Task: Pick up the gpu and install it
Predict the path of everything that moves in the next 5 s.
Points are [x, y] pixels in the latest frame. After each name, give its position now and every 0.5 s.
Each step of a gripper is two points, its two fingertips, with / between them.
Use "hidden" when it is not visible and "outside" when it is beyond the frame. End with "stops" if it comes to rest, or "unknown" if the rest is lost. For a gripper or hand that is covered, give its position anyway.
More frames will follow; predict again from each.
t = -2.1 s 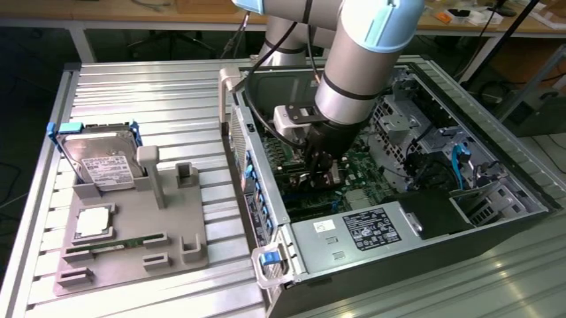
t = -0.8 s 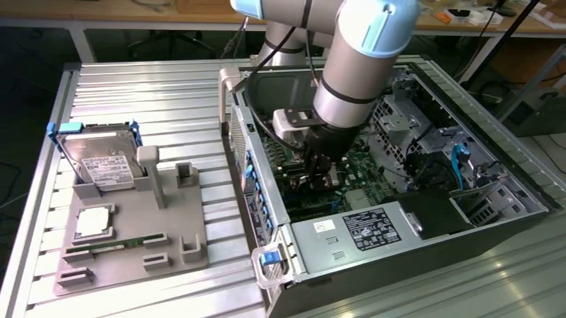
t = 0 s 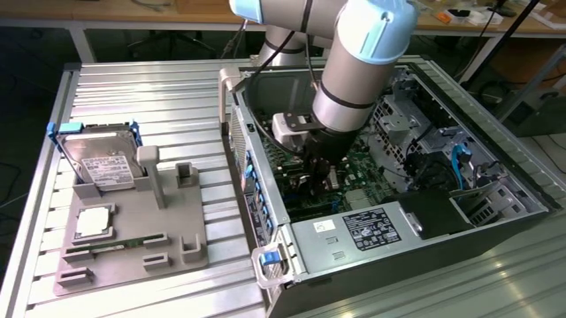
gripper: [304, 182]/[309, 195] [306, 175]/[312, 189] [309, 166]/[315, 180] [310, 165]/[313, 172] [311, 168]/[312, 168] [311, 168]/[312, 168] [311, 168]/[312, 168] [311, 168]/[311, 168] [311, 170]/[311, 171] [309, 174]/[309, 174] [311, 168]/[311, 168]

